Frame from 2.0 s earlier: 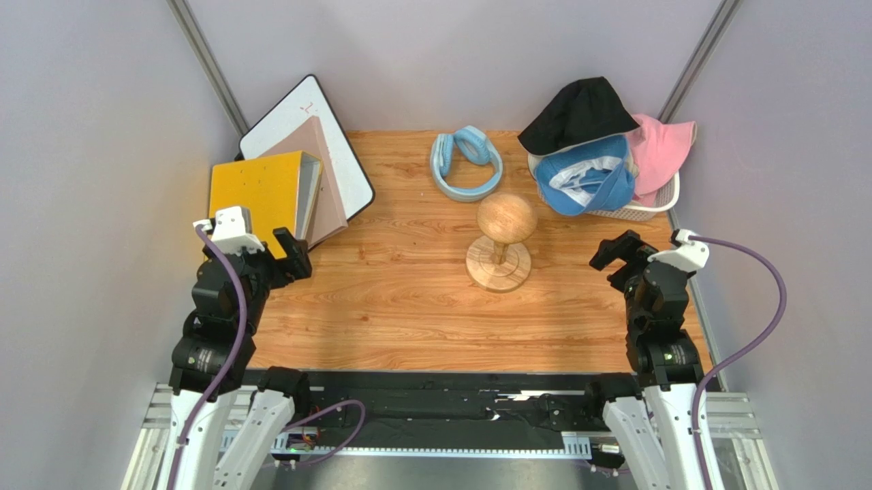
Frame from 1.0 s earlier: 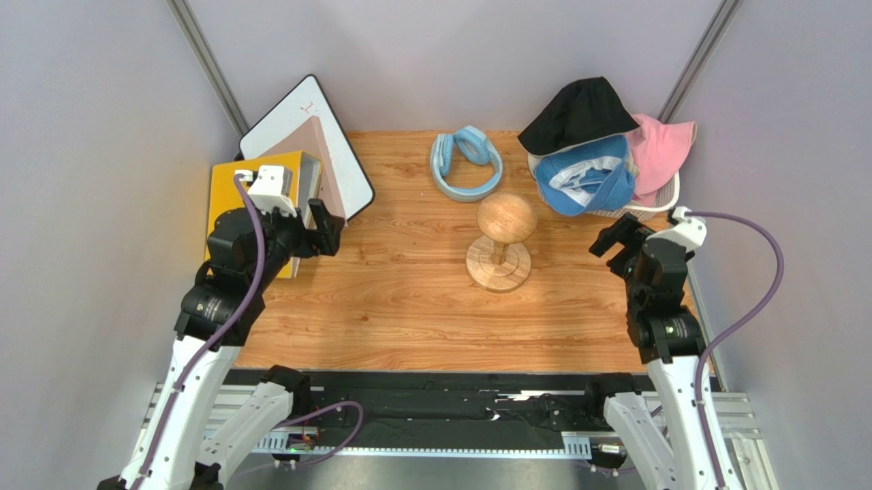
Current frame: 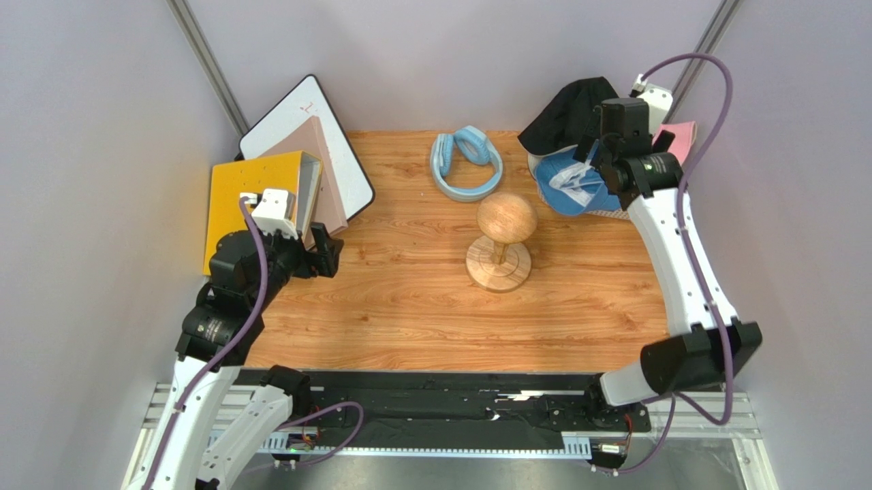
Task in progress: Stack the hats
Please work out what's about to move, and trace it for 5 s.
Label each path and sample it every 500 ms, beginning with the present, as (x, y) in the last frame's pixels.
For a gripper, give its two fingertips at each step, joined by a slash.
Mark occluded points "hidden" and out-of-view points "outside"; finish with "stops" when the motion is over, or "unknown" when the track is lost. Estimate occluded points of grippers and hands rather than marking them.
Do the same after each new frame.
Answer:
blue bucket hat: (583, 177) (583, 177) (591, 169) (614, 177) (580, 187) (545, 198) (536, 198) (529, 201) (513, 214) (501, 225) (499, 236)
robot's right gripper: (594, 150)/(636, 166) (611, 180)/(637, 190) (635, 175)/(635, 175) (666, 165)/(666, 165) (630, 154)/(630, 154) (568, 162)/(568, 162) (547, 163)/(547, 163) (525, 174)/(525, 174) (502, 205)/(502, 205) (468, 223)/(468, 223) (460, 249)/(460, 249)

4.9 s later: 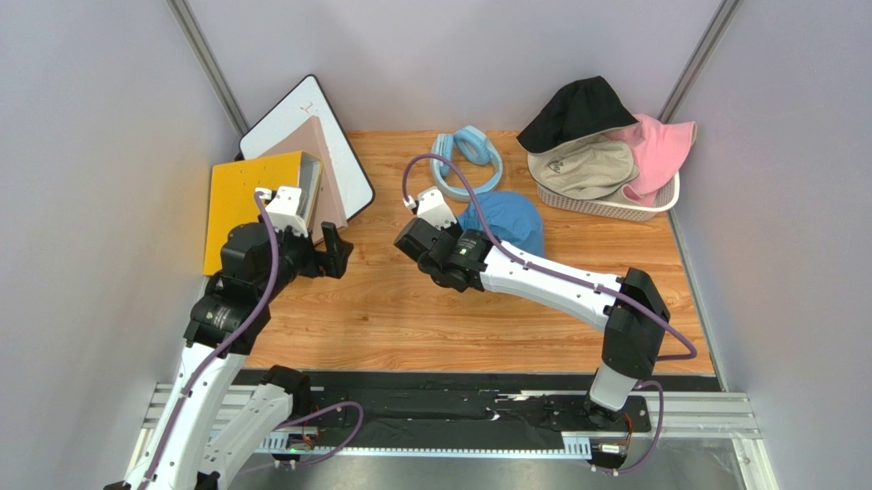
robot's right gripper: (460, 247)/(460, 247) (460, 264)/(460, 264) (434, 286)/(464, 272) (456, 273)/(483, 262) (525, 216)/(544, 217) (515, 222)/(533, 223) (518, 223)/(525, 224) (524, 227)/(524, 227) (534, 257)/(534, 257) (530, 246)/(530, 246) (528, 234)/(528, 234)

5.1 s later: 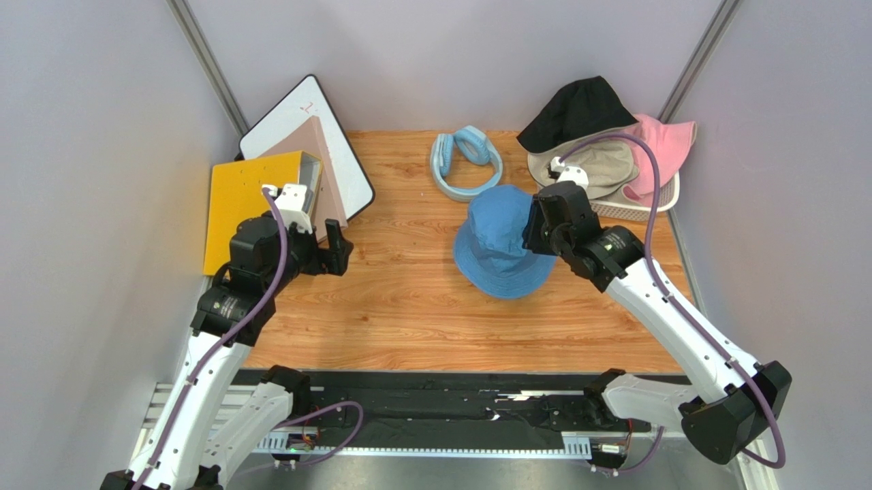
black bucket hat: (576, 116) (576, 116) (576, 116) (576, 116) (576, 114) (581, 109) (597, 98) (538, 132) (503, 144) (490, 151) (474, 157)
robot's left gripper: (312, 238)/(352, 244) (312, 238)/(352, 244) (310, 238)/(350, 243) (310, 239)/(350, 244) (308, 241)/(348, 246) (305, 240)/(345, 245) (340, 218)/(376, 228) (429, 163)/(465, 198) (454, 139)/(494, 178) (460, 139)/(460, 139) (415, 111)/(415, 111)
robot's right gripper: (525, 233)/(534, 235) (530, 227)/(568, 233) (588, 173)/(625, 189) (584, 129)/(608, 147) (579, 123)/(589, 132) (594, 101)/(594, 101) (611, 44)/(611, 44) (539, 82)/(539, 82) (493, 93)/(493, 93) (472, 106)/(472, 106) (507, 140)/(529, 146)

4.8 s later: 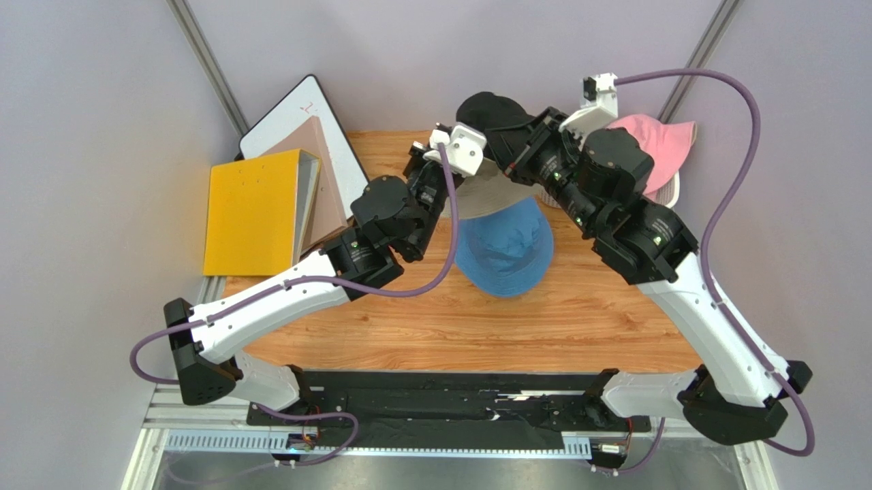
black bucket hat: (492, 157) (445, 157) (456, 194) (468, 187) (513, 144) (548, 130) (541, 150) (521, 175) (517, 194) (520, 211) (522, 217)
robot's left gripper: (447, 127)/(447, 127) (407, 114)/(407, 114) (430, 143)/(430, 143) (438, 136)/(438, 136) (479, 87)/(479, 87) (477, 91)/(503, 107) (459, 157)/(487, 176) (436, 200)/(463, 220) (442, 219)/(464, 224) (459, 233)/(476, 227) (476, 231)/(485, 223)
robot's right gripper: (490, 133)/(491, 133) (530, 168)/(564, 170) (497, 213)/(533, 204) (511, 194)/(511, 194) (558, 141)/(558, 141) (579, 136)/(579, 136) (556, 156)/(556, 156) (537, 189)/(537, 189) (520, 219)/(520, 219) (517, 242)/(517, 242) (508, 249)/(508, 249)

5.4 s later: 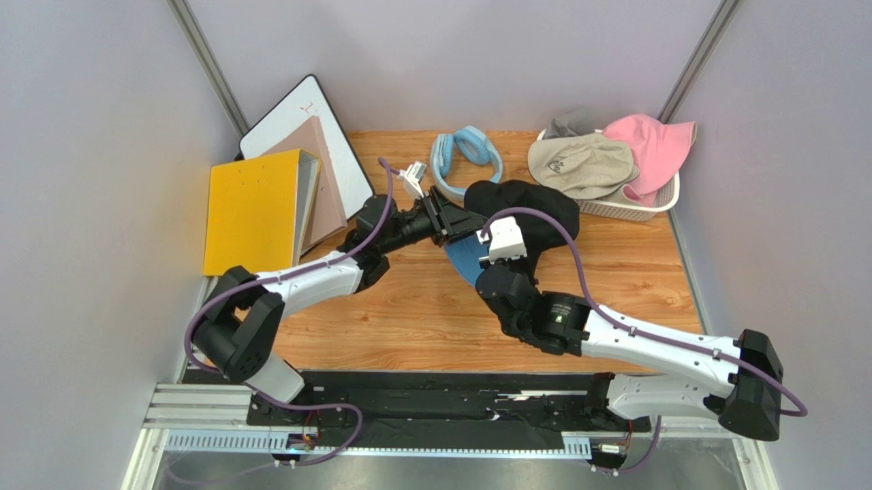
black bucket hat: (523, 219) (519, 222) (505, 225) (498, 229) (494, 233) (495, 232) stops
robot's left gripper: (486, 225)/(489, 220) (478, 219)/(478, 219) (455, 232)/(455, 232) (448, 241)/(448, 241) (447, 251)/(447, 251) (447, 243)/(447, 243) (449, 228)/(449, 228) (450, 227)/(450, 227) (450, 228)/(450, 228) (450, 219)/(450, 219) (457, 212)/(457, 212)
robot's right gripper: (507, 252)/(507, 252) (489, 258)/(520, 249) (518, 191)/(563, 189) (524, 201)/(557, 203) (514, 205)/(540, 208) (535, 200)/(560, 206) (553, 237)/(575, 247) (540, 254)/(554, 262) (538, 246)/(550, 252) (555, 226)/(570, 235) (552, 223)/(564, 233)

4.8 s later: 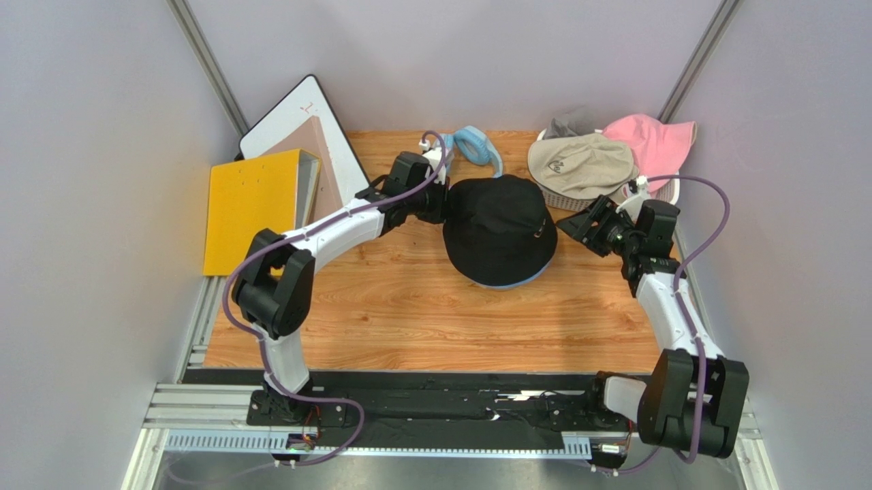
robot's left gripper: (453, 214)/(453, 214) (457, 213)/(457, 213) (458, 213)/(458, 213) (458, 213)/(458, 213) (460, 215)/(460, 215) (446, 223)/(455, 225) (401, 189)/(438, 195) (484, 163)/(521, 180) (483, 194)/(517, 211) (468, 208)/(501, 224) (455, 221)/(489, 235)
robot's right gripper: (557, 221)/(571, 230) (549, 224)/(560, 234) (546, 226)/(553, 234) (550, 238)/(550, 238) (552, 251)/(552, 251) (545, 259)/(545, 259) (543, 266)/(543, 266) (538, 271)/(538, 271) (528, 270)/(555, 276) (532, 262)/(563, 268) (535, 250)/(566, 255)

